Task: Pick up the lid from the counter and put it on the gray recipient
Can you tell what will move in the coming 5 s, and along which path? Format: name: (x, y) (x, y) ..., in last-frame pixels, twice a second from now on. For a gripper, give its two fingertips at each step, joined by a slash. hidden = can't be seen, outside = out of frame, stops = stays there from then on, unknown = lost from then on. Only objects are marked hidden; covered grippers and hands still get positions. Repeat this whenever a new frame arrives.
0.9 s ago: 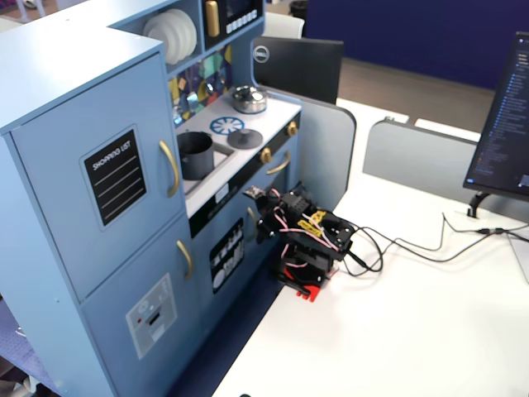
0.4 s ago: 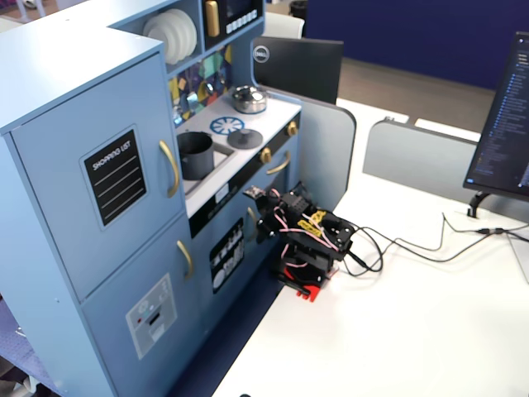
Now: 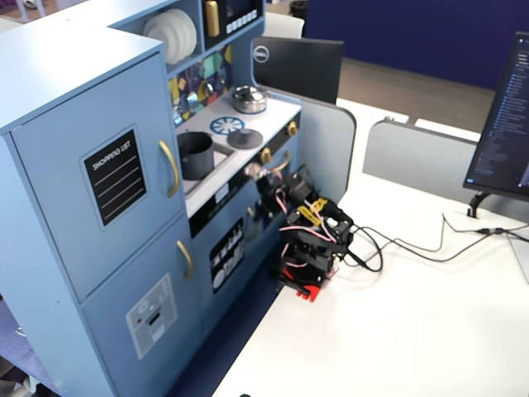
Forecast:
gray lid: (245, 139) (245, 139) (245, 139) (245, 139) (244, 138) (243, 137) (232, 115) (207, 121) (194, 135) (193, 139) (193, 141)
black robot gripper: (256, 225)/(263, 226) (245, 155)/(250, 154) (236, 139)/(243, 135) (233, 137)/(242, 133) (232, 135)/(240, 130) (236, 135)/(242, 131) (228, 112)/(233, 109) (201, 117)/(205, 114) (188, 132)/(193, 127) (187, 137)/(191, 133) (184, 141)/(196, 132)

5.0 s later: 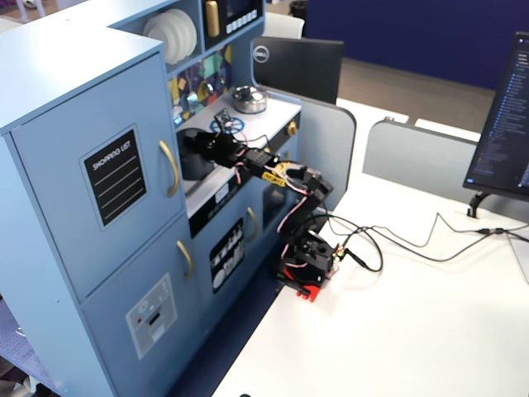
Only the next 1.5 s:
black robot gripper: (184, 141)/(196, 132) (210, 178)/(219, 173) (236, 216)/(242, 213) (252, 239)/(255, 237)

